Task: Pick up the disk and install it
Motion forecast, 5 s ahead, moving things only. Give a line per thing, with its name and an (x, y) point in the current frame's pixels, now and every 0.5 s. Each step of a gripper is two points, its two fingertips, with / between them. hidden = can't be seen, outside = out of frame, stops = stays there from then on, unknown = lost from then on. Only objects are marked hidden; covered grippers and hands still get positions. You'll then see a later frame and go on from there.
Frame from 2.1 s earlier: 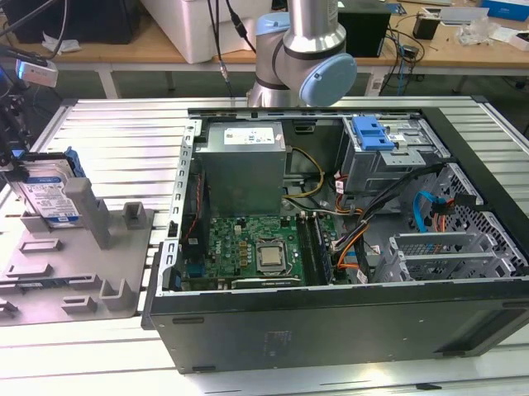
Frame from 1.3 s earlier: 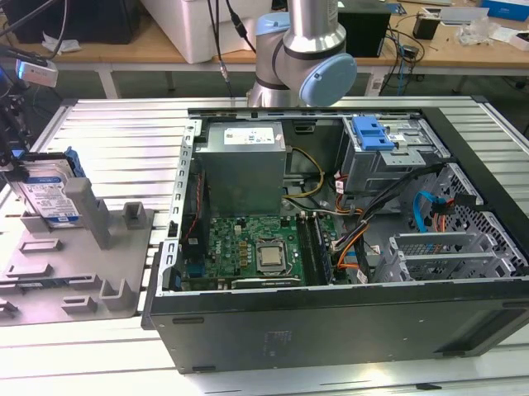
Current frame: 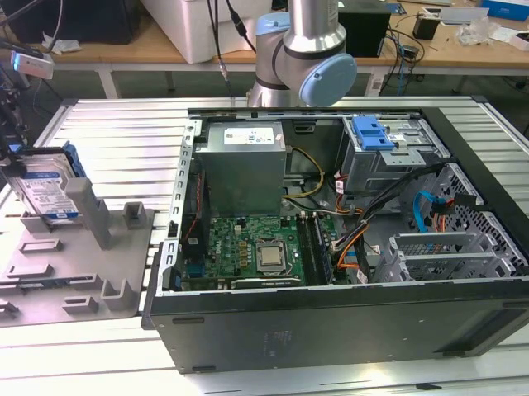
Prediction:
hard disk in blue caddy: (52, 185) (51, 182) (49, 178) (47, 174) (44, 168) (41, 161) (38, 155) (35, 148) (31, 141) (27, 134) (24, 126)
gripper: (26, 169)/(18, 180) (23, 165)/(15, 177) (21, 162)/(13, 173) (18, 157)/(9, 168) (14, 152)/(6, 164) (10, 145)/(1, 156) (5, 139)/outside outside outside outside outside

